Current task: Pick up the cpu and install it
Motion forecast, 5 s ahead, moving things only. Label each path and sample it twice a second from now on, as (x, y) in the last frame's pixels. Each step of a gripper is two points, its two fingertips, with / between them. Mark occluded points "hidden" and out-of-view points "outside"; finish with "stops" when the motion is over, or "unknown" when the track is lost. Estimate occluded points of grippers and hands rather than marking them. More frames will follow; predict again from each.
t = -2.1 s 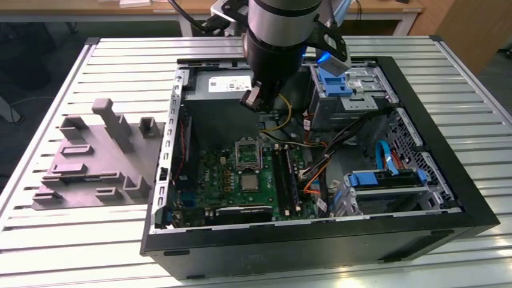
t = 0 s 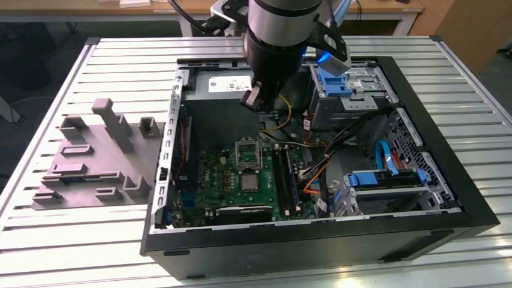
gripper: (267, 110)/(267, 111) (267, 115)/(267, 115) (268, 116)/(268, 116) (269, 117)/(269, 117) (269, 117)/(269, 117) (269, 117)/(269, 118) (269, 117)/(269, 118) (270, 121)/(269, 121) (273, 126)/(273, 126) stops

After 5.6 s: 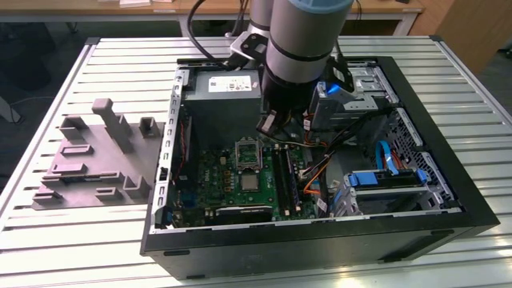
gripper: (278, 131)/(277, 131) (277, 134)/(277, 134) (277, 136)/(277, 137) (276, 138)/(276, 138) (276, 138)/(276, 138) (276, 140)/(276, 140) (275, 140)/(274, 140) stops

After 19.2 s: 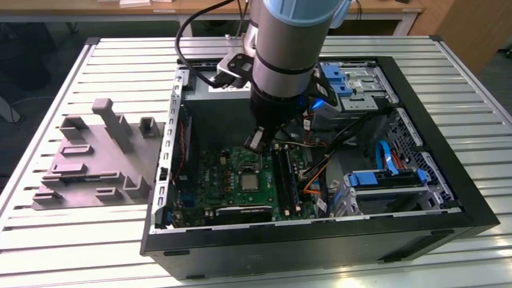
metal CPU socket cover: (248, 159) (248, 161) (248, 164) (249, 169) (249, 174) (249, 179) (250, 183) stops

